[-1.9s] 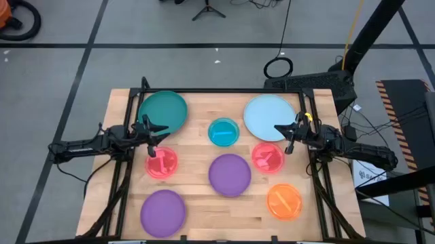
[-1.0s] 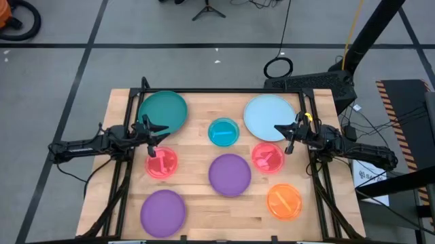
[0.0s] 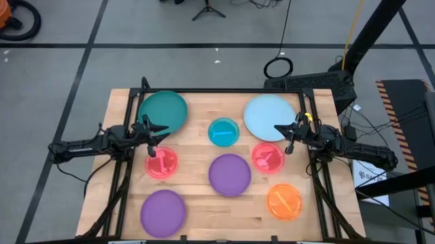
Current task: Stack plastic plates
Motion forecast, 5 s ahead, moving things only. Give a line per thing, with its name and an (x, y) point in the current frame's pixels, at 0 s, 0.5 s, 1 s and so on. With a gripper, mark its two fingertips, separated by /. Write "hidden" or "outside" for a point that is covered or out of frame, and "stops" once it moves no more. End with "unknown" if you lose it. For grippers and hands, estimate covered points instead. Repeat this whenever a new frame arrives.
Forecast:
robot's left gripper: (169, 128)/(170, 134) (169, 128)/(170, 134) (169, 128)/(170, 134) (167, 124)/(169, 130) (150, 112)/(150, 117) (154, 111)/(153, 116) (165, 105)/(168, 111) (161, 98)/(166, 103) stops
robot's right gripper: (275, 127)/(275, 127) (275, 127)/(275, 127) (275, 127)/(275, 127) (277, 123)/(277, 123) (279, 112)/(279, 112) (271, 96)/(271, 96) (253, 80)/(253, 80) (218, 79)/(218, 79) (197, 82)/(197, 82) (184, 93)/(184, 93) (183, 92)/(183, 92)

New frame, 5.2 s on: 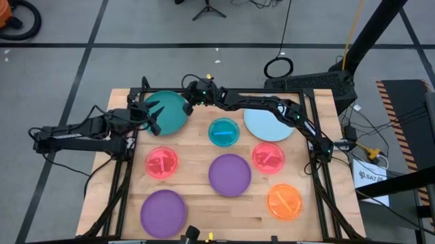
large teal plate: (163, 113) (163, 113) (163, 113) (163, 113) (163, 113) (163, 113) (164, 114) (165, 114) (166, 110) (181, 116) (218, 119)
robot's right gripper: (182, 94)/(183, 93) (187, 94)/(190, 92) (187, 102)/(191, 101) (182, 95)/(185, 93) (187, 105)/(191, 103) (186, 107)/(189, 105) (184, 110)/(188, 108) (185, 107)/(185, 106) (184, 94)/(184, 94) (196, 91)/(196, 90) (241, 100)/(241, 100)

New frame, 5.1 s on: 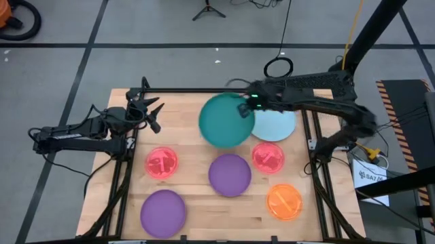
large teal plate: (226, 120) (254, 109) (268, 111) (269, 114) stops
robot's left gripper: (160, 97)/(164, 103) (160, 97)/(165, 103) (160, 97)/(165, 102) (160, 97)/(165, 102) (161, 96)/(165, 101) (176, 107)/(180, 111) (200, 123)/(203, 127) (213, 151)/(215, 156) (215, 155)/(217, 160) (217, 154)/(219, 160) (218, 156)/(220, 161)
robot's right gripper: (249, 99)/(249, 99) (282, 101)/(282, 101) (293, 105)/(293, 105) (293, 107)/(295, 107) (289, 103)/(295, 103) (275, 99)/(279, 97) (275, 100)/(278, 95) (277, 98)/(280, 92) (277, 98)/(280, 92) (276, 100)/(279, 94) (275, 102)/(278, 96)

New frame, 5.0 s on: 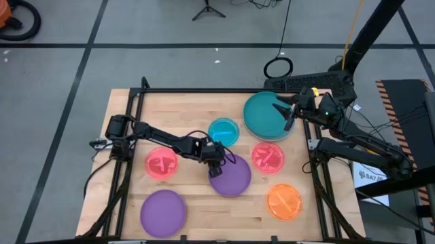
purple plate: (230, 175) (230, 176) (227, 170) (227, 157) (238, 135) (241, 135) (242, 133) (244, 129) (245, 126) (247, 118) (251, 103)
robot's left gripper: (218, 156)/(220, 161) (220, 159)/(221, 165) (221, 159)/(221, 160) (218, 132)/(218, 133) (222, 119)/(222, 120) (224, 119)/(224, 119) (225, 118)/(225, 119) (227, 115)/(227, 115) (226, 114)/(230, 118) (217, 103)/(223, 112) (212, 101)/(216, 111)
robot's right gripper: (275, 102)/(278, 96) (274, 106)/(278, 101) (271, 116)/(272, 110) (262, 122)/(263, 115) (257, 120)/(258, 113) (257, 122)/(258, 116) (257, 122)/(258, 116) (257, 114)/(257, 113) (257, 111)/(258, 110) (261, 102)/(261, 102) (264, 85)/(264, 85)

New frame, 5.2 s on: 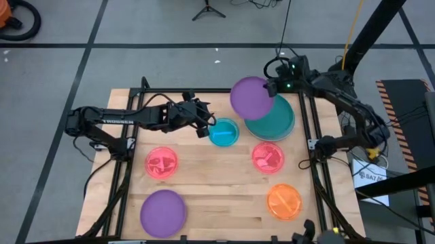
purple plate: (252, 98) (258, 102) (264, 107) (268, 111) stops
robot's left gripper: (210, 103)/(213, 112) (208, 104)/(212, 113) (208, 104)/(211, 113) (208, 105)/(212, 114) (202, 120)/(205, 129) (202, 139)/(202, 148) (200, 127)/(201, 136) (196, 122)/(197, 131) stops
robot's right gripper: (264, 85)/(264, 85) (277, 96)/(278, 96) (279, 99)/(280, 99) (281, 98)/(285, 98) (278, 92)/(283, 91) (271, 112)/(274, 110) (269, 142)/(273, 140) (288, 158)/(291, 156) (286, 155)/(292, 153) (281, 153)/(287, 151) (277, 152)/(282, 150)

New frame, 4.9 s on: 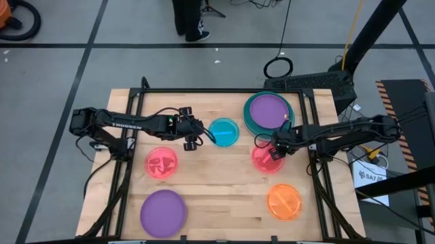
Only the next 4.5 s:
small translucent pink plate: (268, 158) (268, 158) (263, 160) (258, 159) (248, 154) (239, 146) (236, 132) (238, 137) (250, 164) (250, 165)
robot's left gripper: (197, 122)/(198, 130) (197, 122)/(198, 130) (197, 122)/(198, 130) (198, 121)/(199, 130) (203, 124)/(204, 133) (208, 139)/(209, 148) (215, 158)/(215, 168) (209, 161)/(209, 171) (184, 180)/(183, 189) (178, 192)/(176, 202)
robot's right gripper: (278, 152)/(283, 150) (275, 152)/(280, 149) (271, 149)/(272, 148) (270, 148)/(270, 148) (256, 142)/(256, 142) (252, 137)/(252, 137) (251, 119)/(251, 119) (250, 132)/(250, 132) (259, 149)/(259, 149) (260, 152)/(263, 149)

